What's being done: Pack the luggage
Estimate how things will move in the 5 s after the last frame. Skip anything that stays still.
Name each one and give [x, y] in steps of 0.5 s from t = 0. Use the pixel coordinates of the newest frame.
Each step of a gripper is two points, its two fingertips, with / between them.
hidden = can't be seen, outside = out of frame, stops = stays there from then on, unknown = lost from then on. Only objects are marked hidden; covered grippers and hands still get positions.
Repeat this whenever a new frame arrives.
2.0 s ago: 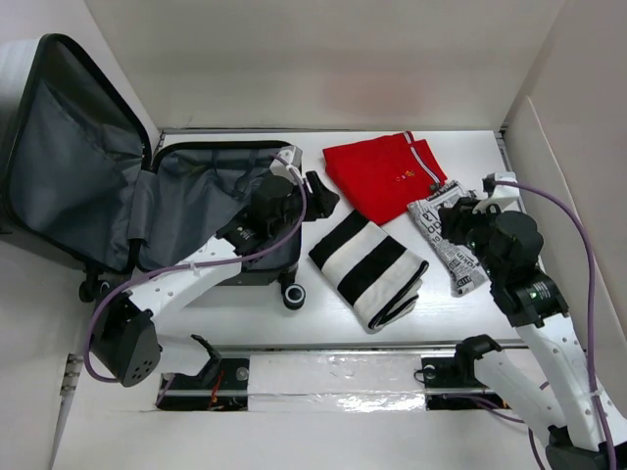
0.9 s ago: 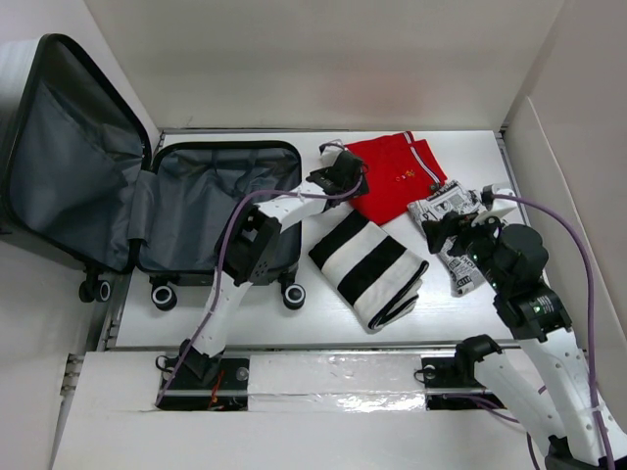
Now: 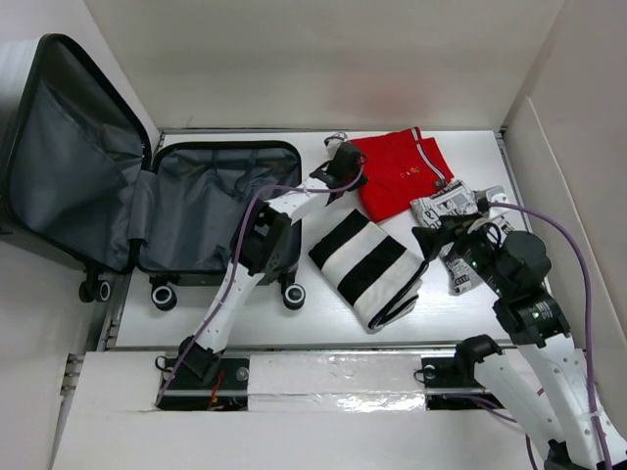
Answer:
red folded garment: [396, 172] [384, 157] [288, 160] [243, 183] [231, 200] stops
black and white striped garment: [369, 268] [369, 268] [369, 268] [369, 268] [369, 268] [369, 268] [369, 268] [358, 259] [359, 238] [360, 233] [362, 230]
robot's left gripper: [362, 179]/[363, 178] [356, 146]/[357, 145] [268, 146]/[269, 146] [200, 189]/[201, 188] [171, 206]/[188, 193] [249, 166]/[250, 165] [251, 165]/[259, 161] [253, 165]/[259, 160] [275, 165]/[283, 160] [320, 190]/[330, 188] [308, 178]/[320, 176]
robot's right gripper: [412, 226]/[438, 215] [405, 230]/[429, 218] [401, 231]/[424, 220] [400, 234]/[424, 222] [399, 233]/[413, 228] [357, 260]/[367, 255] [346, 259]/[355, 253] [335, 257]/[344, 253] [344, 213]/[354, 212] [355, 213]/[362, 211] [328, 257]/[331, 256]

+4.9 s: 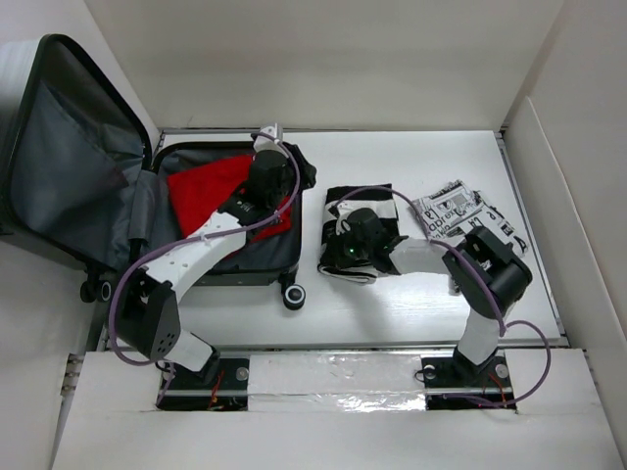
black and white striped garment: [360, 232] [373, 221] [378, 219] [381, 218] [325, 171] [241, 188] [218, 207] [215, 213] stops
newspaper-print garment: [467, 235] [467, 235] [467, 235] [467, 235] [467, 235] [467, 235] [467, 235] [467, 235] [464, 227] [459, 223] [458, 223]
robot's left gripper: [301, 173]/[313, 170] [325, 209]/[342, 207] [335, 231]/[359, 226] [358, 221]/[359, 221] [336, 171]/[337, 171] [212, 203]/[213, 202] [202, 217]/[205, 214] [181, 221]/[205, 199] [263, 203]/[263, 203] [312, 227]/[312, 227] [365, 269]/[365, 269]
robot's right gripper: [322, 259]/[324, 258] [352, 238]/[366, 233] [377, 230]/[396, 220] [374, 239]/[391, 227] [376, 245]/[394, 235] [379, 243]/[399, 234] [385, 240]/[405, 235] [421, 222]/[448, 227] [438, 223]/[448, 227] [384, 220]/[386, 221] [466, 182]/[477, 190]

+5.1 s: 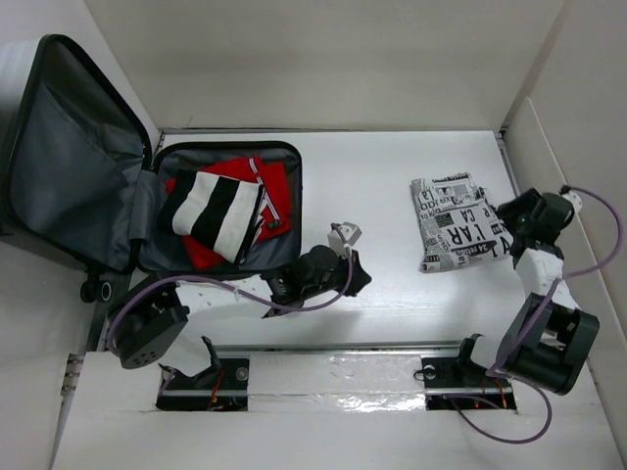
newspaper-print garment: [458, 223] [442, 214] [411, 207] [411, 207] [405, 206] [406, 206] [409, 204] [402, 204] [390, 205] [392, 204] [396, 202]
robot's left gripper: [369, 277]/[369, 277] [381, 290]/[385, 293] [357, 270]/[373, 275] [367, 255]/[375, 255] [352, 251]/[375, 249] [368, 234]/[390, 227] [379, 225]/[396, 218] [364, 219]/[365, 218] [342, 222]/[361, 217] [352, 215]/[365, 211] [358, 205]/[360, 204]
robot's right gripper: [498, 204]/[511, 219] [484, 223]/[498, 241] [409, 254]/[421, 265] [436, 239]/[447, 249] [396, 259]/[405, 265] [413, 241]/[426, 245] [412, 246]/[426, 248] [410, 248]/[423, 248] [412, 244]/[425, 243] [410, 245]/[424, 244] [409, 241]/[422, 237]

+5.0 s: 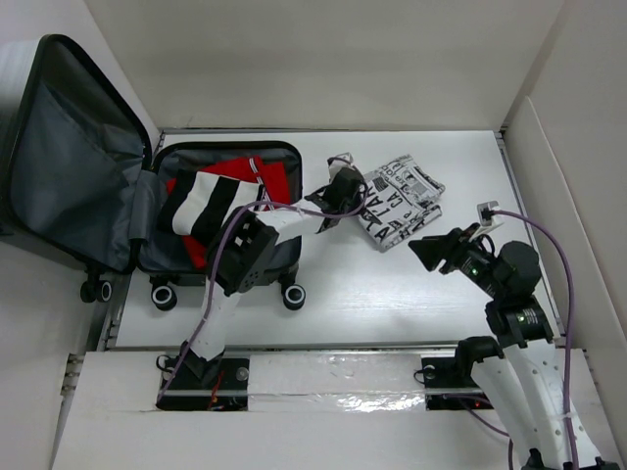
newspaper-print garment: [397, 202] [321, 179] [235, 198] [229, 202] [227, 202] [227, 202] [228, 201] [230, 201] [230, 201] hidden hidden
suitcase with astronaut print: [145, 182] [145, 182] [145, 182] [145, 182] [145, 182] [145, 182] [153, 181] [188, 182] [223, 187] [227, 192] [226, 193]
robot's left gripper: [358, 202]/[360, 202] [294, 128]/[295, 127] [197, 216]/[198, 215] [158, 220]/[168, 209] [88, 251]/[91, 243] [72, 264]/[78, 248] [69, 238]/[69, 238] [145, 221]/[146, 221] [281, 235]/[288, 239] [176, 156]/[186, 149] [104, 204]/[108, 197]
robot's right gripper: [409, 240]/[422, 237] [408, 238]/[422, 235] [405, 239]/[418, 236] [355, 247]/[356, 247] [347, 249]/[348, 249] [346, 250]/[349, 248] [351, 250]/[354, 248] [348, 255]/[351, 253] [353, 248]/[356, 247] [359, 242]/[359, 242] [360, 241]/[360, 241]

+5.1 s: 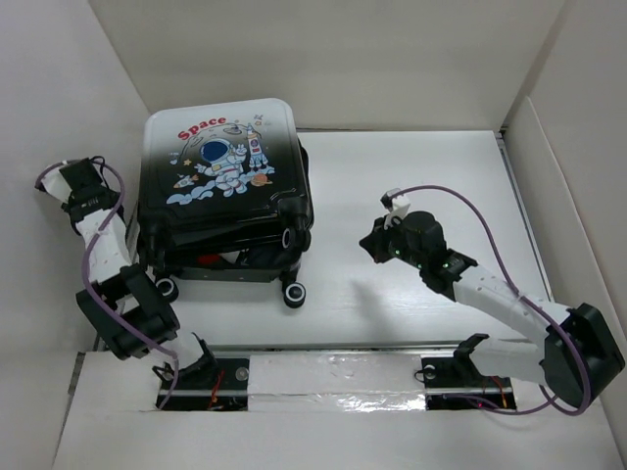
red folded garment: [232, 209] [252, 208] hidden hidden hidden hidden hidden hidden hidden hidden hidden
black and white striped garment: [214, 218] [237, 216] hidden hidden hidden hidden hidden hidden hidden hidden hidden
suitcase with astronaut print: [225, 193] [255, 192] [353, 198] [361, 200] [361, 200] [360, 199] [343, 200] [326, 210] [344, 199] [351, 193] [351, 194]
robot's left gripper: [106, 209]/[110, 202] [167, 227]/[170, 222] [299, 273]/[304, 271] [219, 137]/[233, 121] [255, 137]/[269, 128] [281, 162]/[294, 155] [244, 215]/[255, 207] [270, 283]/[282, 279] [281, 262]/[295, 259] [279, 251]/[285, 250] [294, 264]/[299, 263]
robot's right gripper: [360, 241]/[360, 241] [374, 229]/[374, 229] [416, 222]/[423, 222] [444, 221]/[445, 221] [444, 235]/[445, 236] [442, 219]/[444, 220] [411, 174]/[412, 174] [355, 130]/[375, 127] [410, 166]/[411, 165] [399, 263]/[401, 262] [364, 289]/[373, 281]

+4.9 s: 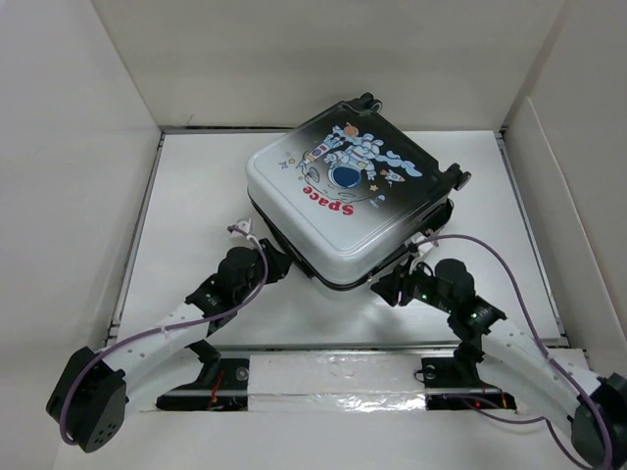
suitcase with astronaut print: [351, 194] [353, 192] [360, 187] [367, 180] [362, 178] [362, 179] [362, 179] [360, 182] [352, 194] [344, 203] [338, 199]
robot's left gripper: [284, 258]/[288, 257] [309, 269]/[313, 269] [326, 268]/[331, 268] [333, 270]/[338, 270] [269, 221]/[284, 215] [284, 235]/[293, 232] [231, 123]/[243, 109] [269, 132]/[281, 122] [270, 168]/[280, 159] [255, 202]/[264, 192] [251, 163]/[261, 152]
robot's right gripper: [369, 286]/[378, 280] [360, 285]/[369, 278] [366, 293]/[367, 292] [348, 287]/[351, 285] [342, 283]/[344, 282] [356, 292]/[359, 291] [436, 244]/[436, 244] [451, 234]/[451, 234] [442, 195]/[442, 195] [417, 171]/[417, 171] [418, 169]/[436, 172]

